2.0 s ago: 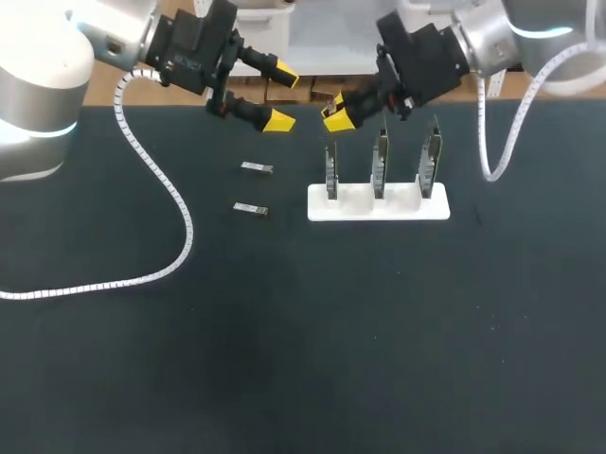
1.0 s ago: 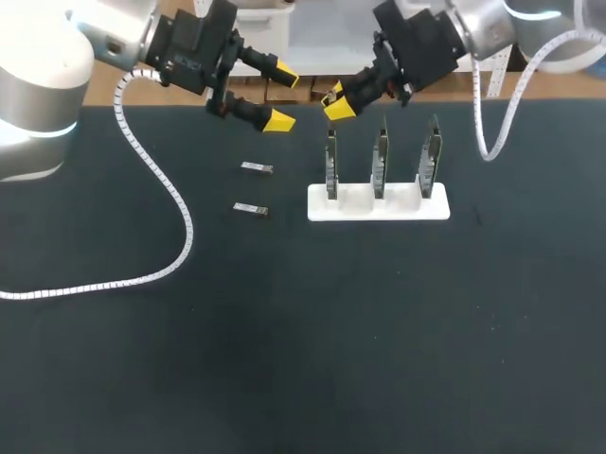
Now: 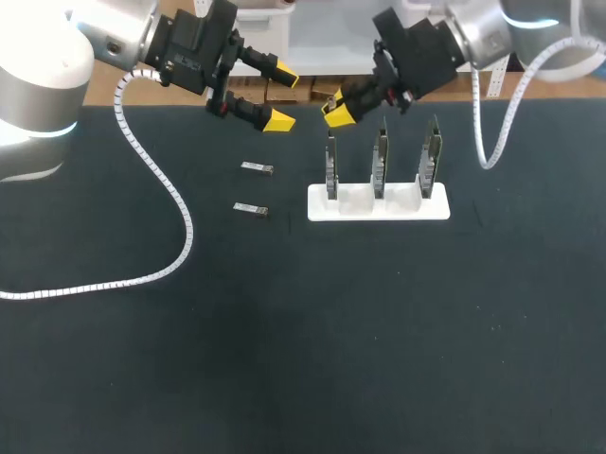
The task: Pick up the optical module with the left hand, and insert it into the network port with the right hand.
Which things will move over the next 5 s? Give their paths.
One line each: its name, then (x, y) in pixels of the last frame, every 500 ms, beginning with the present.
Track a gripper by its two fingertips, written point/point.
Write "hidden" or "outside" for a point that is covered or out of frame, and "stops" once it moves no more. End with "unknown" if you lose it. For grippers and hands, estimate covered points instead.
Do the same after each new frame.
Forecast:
silver optical module: (331, 118) (330, 120) (330, 121) (331, 124) (331, 130) (331, 136) stops
robot's right gripper: (327, 119)/(326, 114) (326, 121)/(324, 115) (324, 118)/(323, 113) (327, 120)/(326, 115) (325, 125)/(324, 120) (325, 129)/(320, 114) (327, 128)/(317, 99) (323, 115)/(321, 110) (324, 118)/(324, 118) (324, 126)/(324, 126) (323, 123)/(322, 123)

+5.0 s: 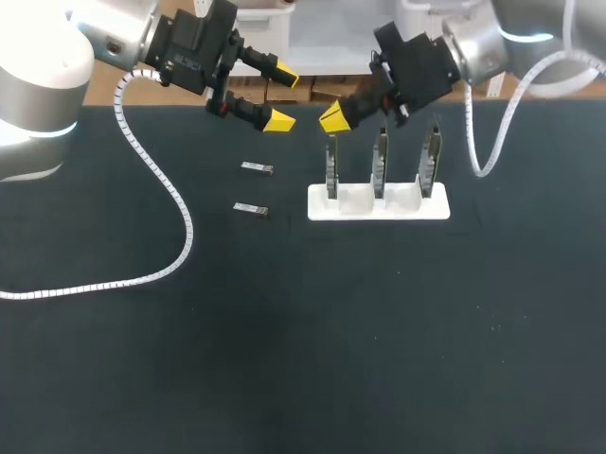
robot's right gripper: (323, 123)/(322, 123) (330, 112)/(330, 112) (366, 115)/(366, 115) (405, 120)/(405, 120) (431, 116)/(430, 116) (414, 121)/(404, 105) (431, 124)/(415, 98) (434, 130)/(419, 101) (437, 128)/(420, 98) stops

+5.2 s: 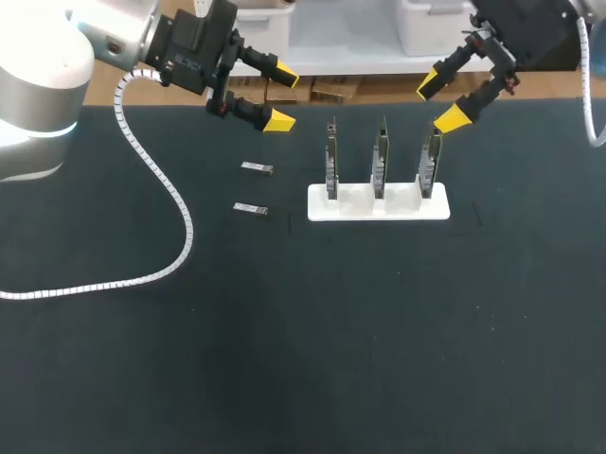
robot's left gripper: (295, 82)/(291, 122) (295, 82)/(291, 122) (295, 82)/(291, 122) (287, 97)/(282, 138) (249, 132)/(238, 172) (252, 149)/(236, 189) (261, 143)/(244, 183) (246, 175)/(232, 218) (251, 194)/(235, 235) (255, 188)/(243, 228) (253, 197)/(242, 238)

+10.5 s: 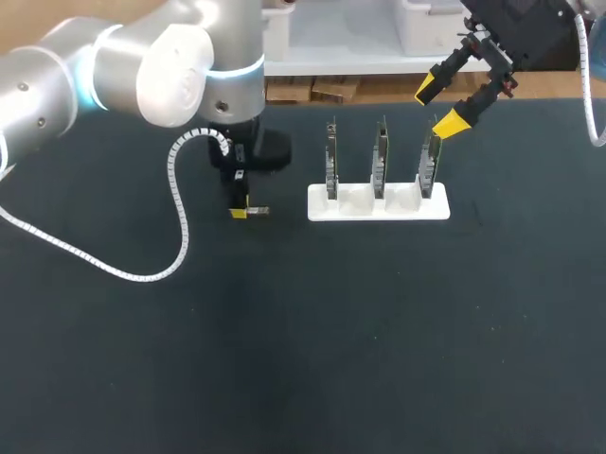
silver optical module: (252, 210) (260, 185) (268, 160) (274, 137) (272, 124) (272, 113) (276, 113) (280, 114) (309, 107) (354, 94) (376, 95)
robot's left gripper: (242, 210)/(241, 215) (252, 189)/(251, 193) (264, 166)/(263, 171) (270, 140)/(269, 144) (268, 118)/(267, 123) (272, 120)/(272, 124) (277, 123)/(277, 128) (277, 123)/(277, 127) (317, 125)/(317, 130) (358, 102)/(357, 108) (378, 108)/(377, 114)

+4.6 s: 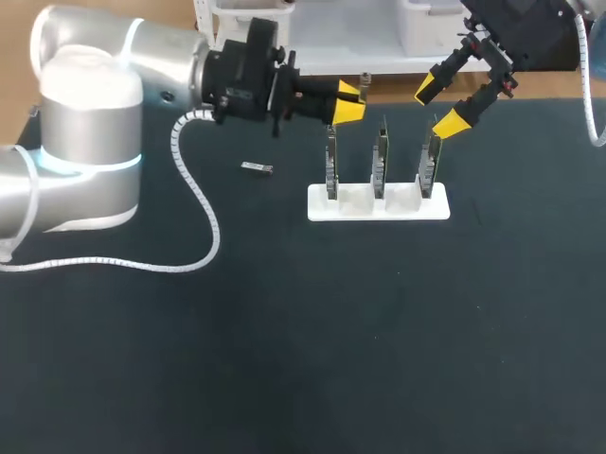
silver optical module: (363, 92) (379, 96) (391, 100) (396, 101) stops
robot's left gripper: (364, 102)/(363, 108) (381, 108)/(381, 115) (390, 112)/(390, 118) (394, 114)/(394, 120) stops
robot's right gripper: (438, 132)/(421, 101) (438, 132)/(421, 101) (438, 132)/(421, 101) (438, 132)/(421, 101) (438, 132)/(421, 101) (438, 132)/(421, 101) (438, 132)/(421, 101) (439, 113)/(421, 79) (435, 103)/(417, 61) (437, 109)/(422, 63) (435, 125)/(422, 76)

